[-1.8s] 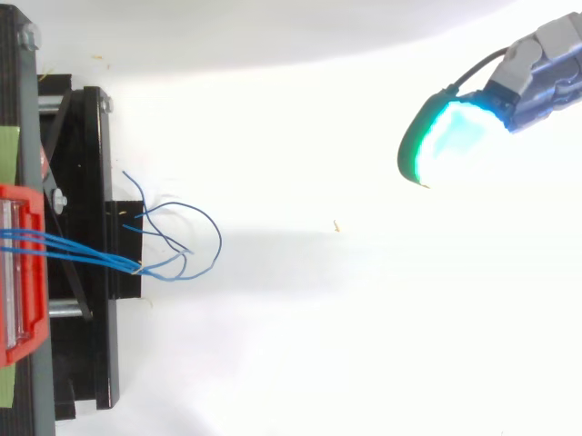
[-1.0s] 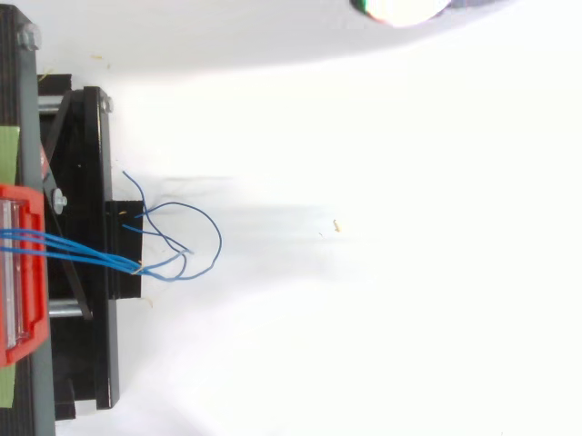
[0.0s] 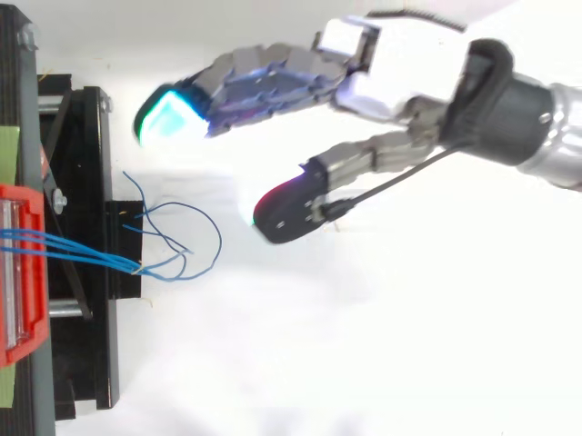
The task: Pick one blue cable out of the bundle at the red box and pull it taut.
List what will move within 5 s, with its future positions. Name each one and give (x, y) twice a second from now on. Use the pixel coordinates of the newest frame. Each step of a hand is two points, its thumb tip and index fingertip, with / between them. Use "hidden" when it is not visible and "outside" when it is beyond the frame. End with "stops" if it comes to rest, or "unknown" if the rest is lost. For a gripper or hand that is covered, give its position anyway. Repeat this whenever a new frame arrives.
blue cable: (145, 254) (145, 254) (145, 254) (145, 254) (148, 256) (150, 264) (152, 274) (154, 283) (152, 298) (148, 313) (148, 316)
blue cable: (123, 250) (123, 250) (123, 250) (123, 250) (125, 251) (128, 259) (132, 269) (136, 278) (134, 293) (131, 310) (131, 314)
blue cable: (116, 258) (116, 258) (116, 258) (116, 258) (118, 259) (120, 267) (123, 276) (125, 285) (124, 301) (123, 318) (123, 323)
five-fingered robot hand: (258, 229)/(153, 148) (198, 321)/(116, 254) (183, 341)/(108, 281) (175, 330)/(116, 280) (164, 320)/(114, 279) (168, 326)/(118, 286) (176, 336)/(125, 296) (184, 345)/(131, 305) (187, 363)/(126, 321) (190, 382)/(118, 338) (188, 388)/(119, 340)

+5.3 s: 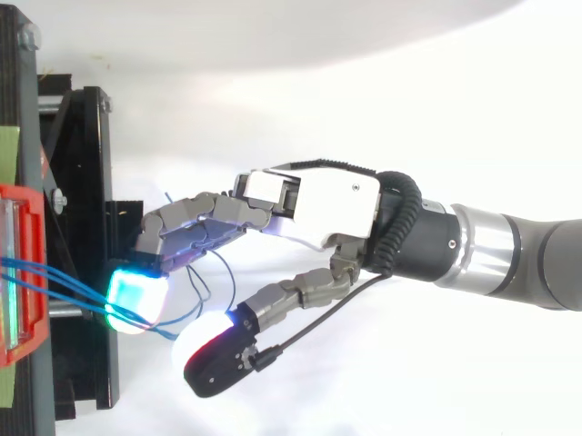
blue cable: (153, 307) (148, 307) (143, 297) (137, 285) (135, 279) (135, 279) (138, 279) (139, 278) (144, 279) (152, 280) (153, 272)
blue cable: (135, 304) (129, 304) (125, 294) (123, 281) (122, 276) (123, 277) (124, 277) (125, 276) (129, 278) (136, 281) (137, 275)
blue cable: (125, 314) (121, 315) (117, 317) (113, 319) (111, 319) (110, 319) (109, 320) (109, 321) (109, 322) (107, 325) (105, 328)
five-fingered robot hand: (184, 378)/(127, 329) (178, 372)/(118, 330) (168, 368)/(110, 330) (156, 365)/(102, 329) (153, 351)/(102, 322) (149, 336)/(99, 319) (139, 329)/(89, 326) (140, 328)/(90, 325) (157, 345)/(105, 327) (163, 352)/(118, 332) (157, 330)/(119, 327)

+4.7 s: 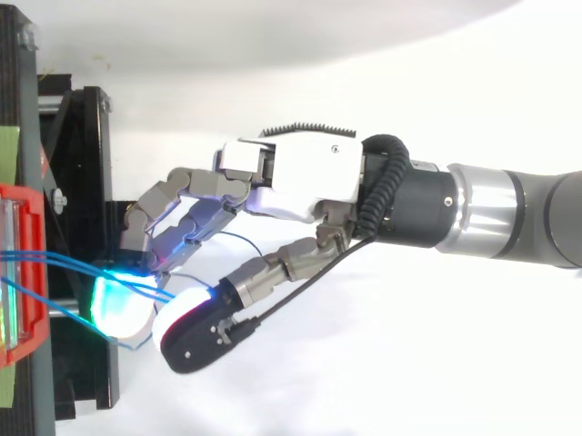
blue cable: (155, 280) (153, 267) (155, 258) (156, 246) (162, 251) (164, 248) (161, 249) (172, 240) (176, 233) (168, 228) (161, 221)
blue cable: (138, 282) (136, 271) (138, 262) (140, 251) (145, 253) (147, 253) (144, 250) (155, 242) (160, 236) (152, 228) (145, 220)
blue cable: (105, 327) (105, 328) (105, 328) (105, 328) (102, 324) (102, 318) (101, 311) stops
five-fingered robot hand: (161, 352)/(120, 333) (154, 314)/(118, 322) (165, 328)/(124, 308) (143, 270)/(119, 293) (157, 307)/(118, 292) (154, 298)/(125, 293) (160, 310)/(131, 293) (169, 322)/(130, 293) (161, 296)/(127, 292) (159, 297)/(119, 283) (157, 297)/(116, 270)

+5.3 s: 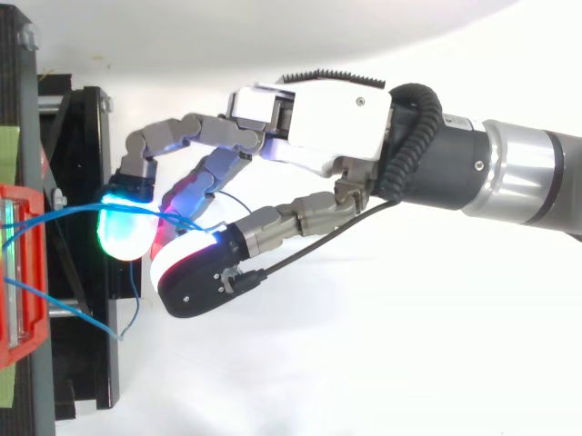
blue cable: (158, 215) (147, 214) (164, 231) (155, 236) (166, 243) (149, 243) (154, 245) (162, 244) (163, 245) (155, 248) (160, 249)
blue cable: (142, 213) (135, 215) (145, 233) (138, 237) (148, 244) (134, 245) (138, 247) (145, 248) stops
blue cable: (96, 318) (93, 319) (93, 323) (82, 345) (83, 350) (82, 356) (83, 357) (84, 358) (84, 358) (83, 359) (83, 363)
five-fingered robot hand: (157, 295)/(124, 256) (157, 292)/(126, 252) (166, 291)/(140, 268) (177, 322)/(131, 274) (160, 304)/(135, 281) (165, 309)/(140, 286) (158, 310)/(143, 288) (158, 311)/(143, 288) (152, 303)/(142, 289) (162, 317)/(146, 289) (168, 327)/(143, 289)

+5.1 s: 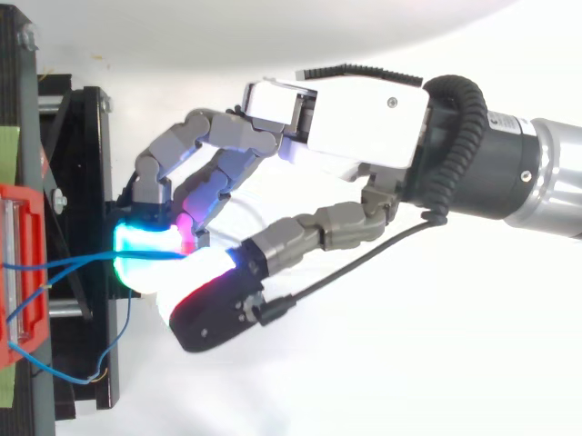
blue cable: (162, 249) (160, 247) (159, 249) (159, 252) (157, 267) (158, 270) (157, 286) (162, 296) (164, 303) stops
blue cable: (145, 253) (145, 253) (145, 255) (144, 257) (140, 274) (141, 278) (141, 290) (147, 304) (148, 311) stops
blue cable: (83, 363) (83, 365) (83, 366) (83, 367) (82, 369) (82, 369) (81, 370) (80, 372) stops
five-fingered robot hand: (169, 329)/(143, 289) (168, 327)/(154, 289) (162, 320)/(150, 289) (156, 313)/(145, 289) (180, 340)/(144, 289) (167, 332)/(144, 292) (183, 359)/(145, 308) (189, 363)/(155, 326) (200, 378)/(153, 332) (183, 360)/(158, 333) (176, 353)/(159, 333)

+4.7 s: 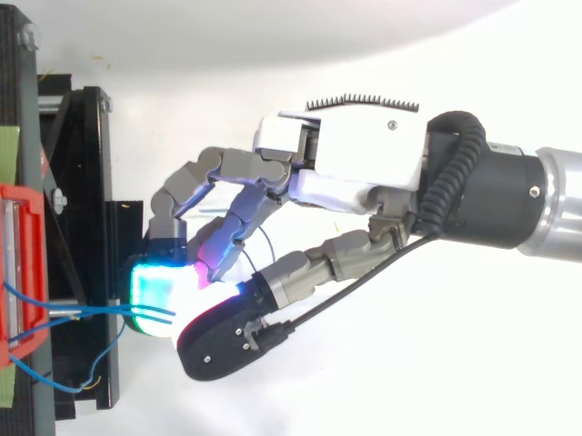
blue cable: (147, 311) (147, 311) (146, 312) (146, 313) (147, 313) (146, 313) (155, 314) (145, 315) (140, 316) (137, 329) (133, 346)
five-fingered robot hand: (178, 356)/(160, 332) (175, 351)/(158, 333) (171, 345)/(155, 334) (176, 350)/(155, 334) (185, 361)/(156, 334) (192, 373)/(157, 335) (195, 377)/(152, 335) (192, 375)/(148, 334) (181, 361)/(145, 334) (175, 351)/(144, 333) (172, 343)/(144, 333)

